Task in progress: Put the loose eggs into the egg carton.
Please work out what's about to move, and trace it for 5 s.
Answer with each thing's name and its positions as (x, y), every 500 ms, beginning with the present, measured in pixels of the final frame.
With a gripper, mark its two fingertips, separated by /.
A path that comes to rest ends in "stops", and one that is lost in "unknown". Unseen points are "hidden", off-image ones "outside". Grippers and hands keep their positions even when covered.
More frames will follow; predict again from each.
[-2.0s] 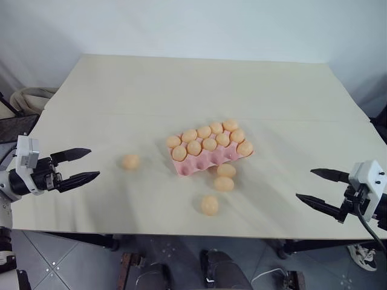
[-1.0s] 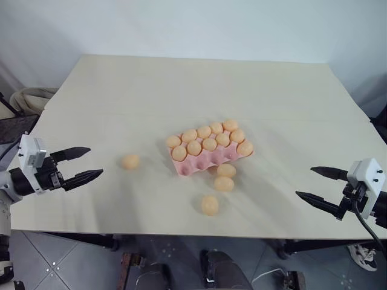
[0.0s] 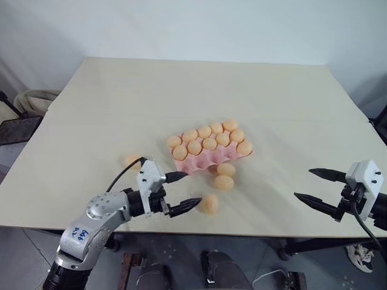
brown egg: (209, 204) (210, 203) (212, 204) (218, 201) (224, 176) (231, 148) (240, 142) (240, 146) (241, 151) stops
brown egg: (224, 182) (225, 182) (226, 183) (226, 183) (229, 184) (232, 185) stops
brown egg: (226, 170) (227, 170) (228, 170) (229, 171) (231, 172) (235, 173) stops
brown egg: (133, 162) (134, 161) (134, 161) (135, 161) (137, 160) (140, 159) stops
pink egg carton: (210, 149) (212, 150) (212, 150) (212, 150) (215, 150) (219, 150) stops
left gripper: (188, 174)/(203, 199) (206, 185)/(220, 207) (218, 192)/(231, 215) (218, 194)/(227, 208) (223, 170)/(233, 182) (228, 142)/(240, 153) (240, 134)/(252, 146) (244, 134)/(258, 150) (248, 134)/(264, 153) (245, 143)/(259, 167) (236, 156)/(249, 182)

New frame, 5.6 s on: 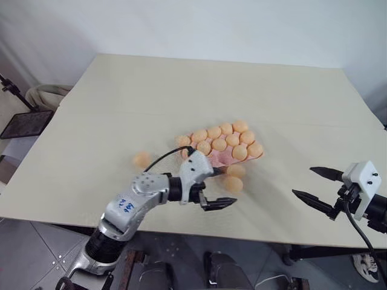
brown egg: (233, 184) (234, 185) (233, 190) (233, 188) (236, 172) (226, 152) (225, 156) (225, 158) (227, 158) stops
left gripper: (226, 170)/(237, 199) (232, 172)/(246, 200) (236, 178)/(247, 197) (242, 179)/(249, 191) (245, 162)/(252, 172) (231, 140)/(240, 148) (225, 137)/(239, 153) (200, 143)/(215, 165) (174, 162)/(184, 192) (195, 162)/(208, 192) (237, 149)/(253, 175)

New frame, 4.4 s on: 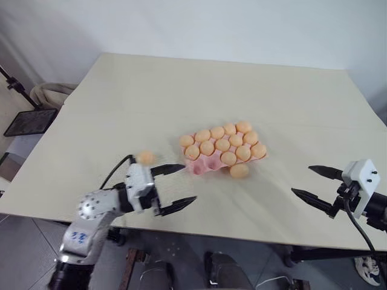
left gripper: (186, 166)/(197, 197) (234, 147)/(250, 173) (247, 157)/(265, 182) (250, 161)/(267, 187) (253, 164)/(269, 191) (251, 161)/(267, 187) (254, 164)/(270, 191) (251, 164)/(266, 191) (244, 162)/(260, 189) (237, 160)/(253, 186) (241, 158)/(255, 180)

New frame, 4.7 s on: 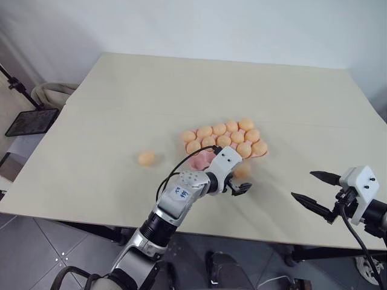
brown egg: (242, 171) (247, 168) (253, 165) (240, 156) (220, 155) (212, 154) stops
brown egg: (146, 158) (147, 158) (147, 158) (147, 159) (147, 158) (146, 158) hidden (148, 157) (148, 158) (154, 157) (177, 151)
left gripper: (236, 159)/(252, 184) (245, 157)/(257, 177) (253, 155)/(262, 170) (242, 145)/(254, 159) (225, 142)/(238, 156) (194, 143)/(211, 160) (148, 154)/(166, 173) (127, 155)/(146, 170) (136, 151)/(154, 162) (149, 151)/(163, 160) (173, 147)/(185, 156)
right gripper: (310, 172)/(291, 193) (310, 172)/(291, 192) (310, 171)/(290, 192) (309, 171)/(290, 191) (309, 170)/(289, 190) (307, 167)/(288, 187) (304, 165)/(288, 185) (304, 164)/(289, 185) (304, 164)/(288, 186) stops

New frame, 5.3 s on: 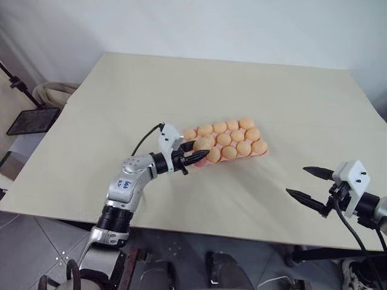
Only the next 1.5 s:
brown egg: (202, 146) (198, 153) (197, 158) (198, 159)
left gripper: (197, 141)/(210, 151) (201, 142)/(212, 156) (188, 149)/(200, 168) (144, 141)/(156, 163)

